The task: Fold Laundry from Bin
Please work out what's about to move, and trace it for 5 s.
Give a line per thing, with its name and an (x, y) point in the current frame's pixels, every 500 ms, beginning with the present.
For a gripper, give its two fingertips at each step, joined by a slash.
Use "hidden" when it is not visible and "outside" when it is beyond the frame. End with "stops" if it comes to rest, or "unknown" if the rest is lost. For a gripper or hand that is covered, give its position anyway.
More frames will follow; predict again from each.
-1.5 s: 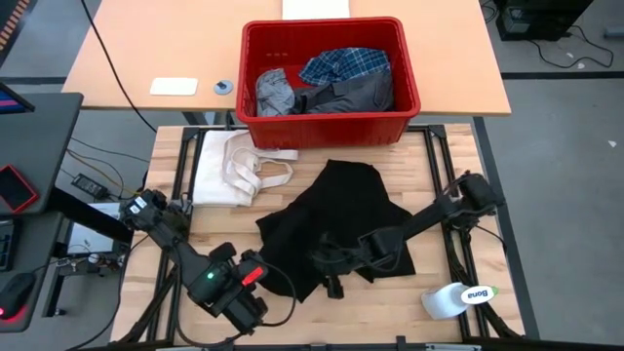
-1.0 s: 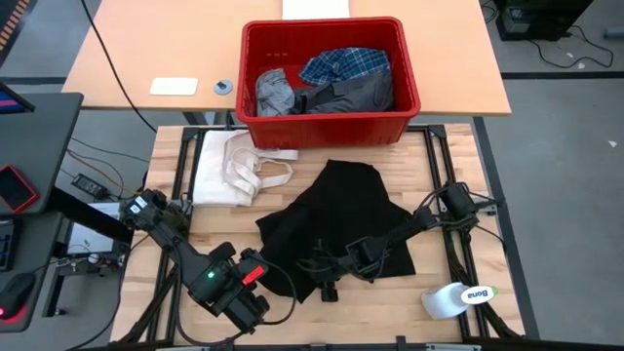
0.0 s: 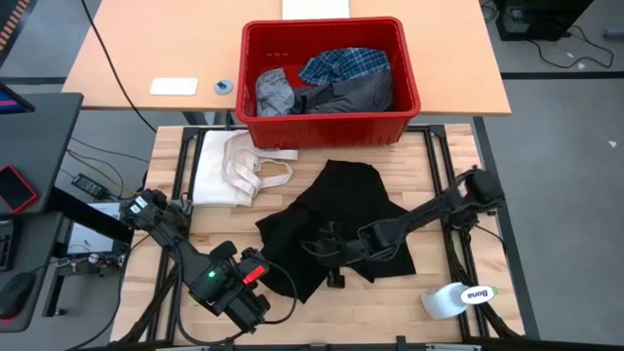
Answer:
black t-shirt: (333, 229) (333, 230) (333, 231) (335, 231) (338, 231) (341, 230) (340, 241) (339, 247) stops
robot's left gripper: (251, 276)/(251, 277) (251, 276)/(251, 277) (245, 283)/(246, 284) (242, 286)/(243, 287) (251, 271)/(251, 272) (254, 281)/(254, 281) (272, 328)/(273, 329) (304, 338)/(307, 346) (294, 303)/(307, 317) (287, 280)/(300, 296) (305, 286)/(317, 302)
robot's right gripper: (316, 257)/(316, 257) (338, 216)/(338, 216) (366, 202)/(366, 202) (356, 217)/(356, 217) (362, 212)/(362, 212) (312, 286)/(312, 286) (293, 250)/(293, 250) (305, 269)/(305, 269) (321, 269)/(321, 269) stops

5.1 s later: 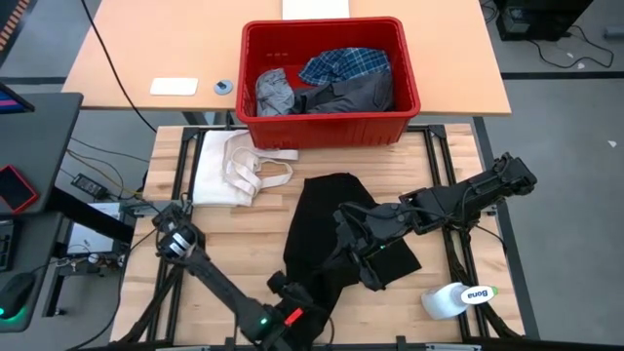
black t-shirt: (339, 249) (336, 252) (334, 256) (329, 261) (316, 266) (295, 270) (289, 272) (290, 271) (297, 261) (301, 254) (302, 246)
robot's left gripper: (309, 281)/(321, 298) (310, 267)/(322, 280) (292, 284)/(292, 285) (235, 302)/(236, 302) (208, 321)/(208, 321) (173, 326)/(173, 326) (167, 329)/(168, 329) (178, 324)/(179, 325) (203, 310)/(204, 310) (221, 303)/(222, 304) (231, 295)/(231, 296)
robot's right gripper: (324, 267)/(324, 267) (326, 271)/(325, 271) (327, 271)/(327, 271) (318, 296)/(318, 296) (310, 333)/(310, 333) (312, 330)/(309, 326) (308, 254)/(308, 247) (332, 234)/(333, 228) (330, 211)/(331, 206) (337, 235)/(337, 230) (334, 206)/(334, 202)

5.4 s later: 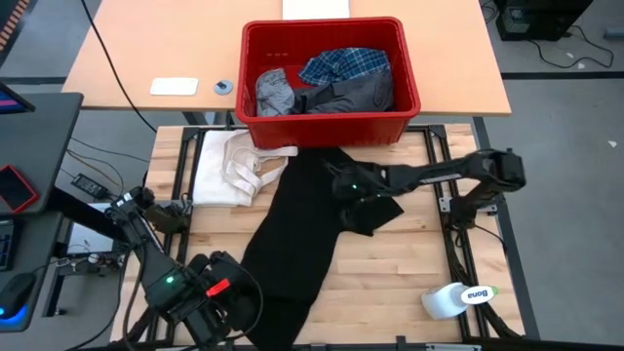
black t-shirt: (308, 238) (308, 238) (308, 238) (308, 238) (308, 238) (308, 238) (309, 239) (313, 234) (323, 222) (332, 210) (333, 208)
robot's left gripper: (238, 287)/(238, 288) (238, 288)/(238, 288) (238, 288)/(238, 288) (238, 287)/(239, 288) (238, 287)/(239, 288) (238, 287)/(239, 288) (236, 285)/(236, 286) (250, 263)/(250, 264) (291, 230)/(291, 231) (324, 206)/(324, 206) (335, 196)/(332, 203)
robot's right gripper: (332, 205)/(333, 202) (334, 308)/(333, 304) outside/(285, 346) outside/(278, 349) outside/(280, 347) (290, 343)/(289, 343) (291, 325)/(291, 325) (321, 299)/(321, 299) (336, 279)/(336, 279) (353, 254)/(353, 254) (343, 232)/(343, 232)

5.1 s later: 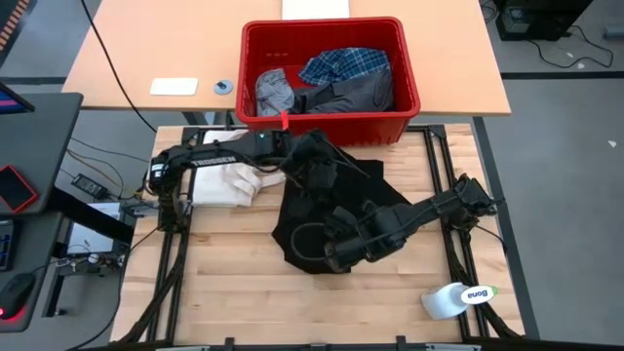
black t-shirt: (332, 209) (332, 212) (332, 213) (332, 214) (332, 214) (332, 214) (332, 214) (332, 214) (328, 220) stops
robot's left gripper: (332, 192)/(328, 202) (318, 185)/(314, 195) (315, 187)/(312, 195) (322, 151)/(322, 163) (327, 192)/(327, 200) (288, 220)/(289, 223) (290, 224)/(290, 232) (287, 231)/(287, 235) (285, 236)/(285, 236) (279, 240)/(279, 245) (295, 233)/(296, 240)
robot's right gripper: (342, 234)/(342, 234) (343, 247)/(343, 247) (349, 248)/(351, 247) (352, 207)/(358, 202) (355, 209)/(359, 204) (349, 226)/(352, 221) (339, 227)/(342, 222) stops

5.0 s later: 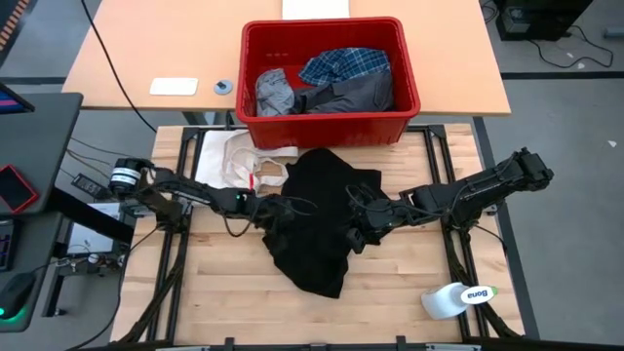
black t-shirt: (326, 221) (326, 221) (326, 221) (326, 221) (326, 221) (326, 221) (326, 221) (330, 221) (319, 228) (305, 243) (302, 246)
robot's left gripper: (295, 233)/(296, 240) (297, 232)/(298, 239) (304, 224)/(305, 234) (301, 235)/(302, 244) (304, 243)/(304, 243) (299, 243)/(299, 249) (293, 244)/(294, 251) (305, 239)/(305, 239) (259, 270)/(259, 271) (234, 284)/(235, 285) (261, 265)/(267, 274)
robot's right gripper: (336, 230)/(339, 226) (336, 230)/(339, 226) (336, 230)/(339, 225) (335, 229)/(338, 224) (335, 229)/(338, 225) (340, 230)/(343, 225) (339, 229)/(342, 225) (343, 230)/(346, 225) (352, 257)/(353, 252) (347, 275)/(348, 270) (359, 251)/(362, 244)

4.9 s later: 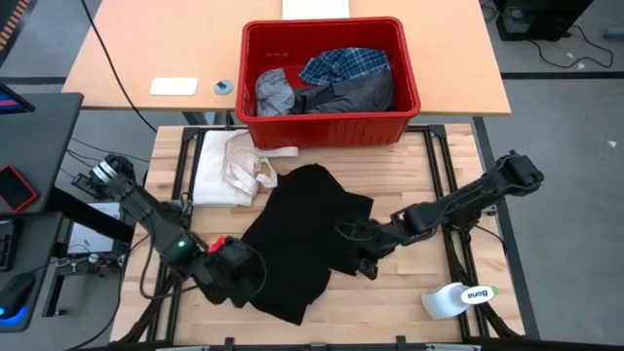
black t-shirt: (302, 246) (302, 246) (302, 246) (302, 246) (302, 246) (305, 244) (305, 241) (302, 240) (298, 243) (288, 246) (290, 235)
robot's left gripper: (249, 275)/(254, 282) (326, 248)/(331, 256) (356, 257)/(356, 268) (355, 257)/(352, 269) (359, 264)/(359, 265) (320, 215)/(320, 215) (246, 194)/(246, 194) (231, 214)/(231, 215) (202, 263)/(202, 264) (217, 239)/(223, 253) (271, 212)/(280, 223)
robot's right gripper: (353, 259)/(355, 253) (373, 226)/(376, 219) (379, 232)/(383, 225) (379, 227)/(383, 222) (379, 226)/(384, 221) (379, 225)/(383, 219) (363, 231)/(368, 224) (333, 209)/(338, 200) (332, 210)/(336, 201) (335, 204)/(335, 203) (346, 180)/(346, 179)

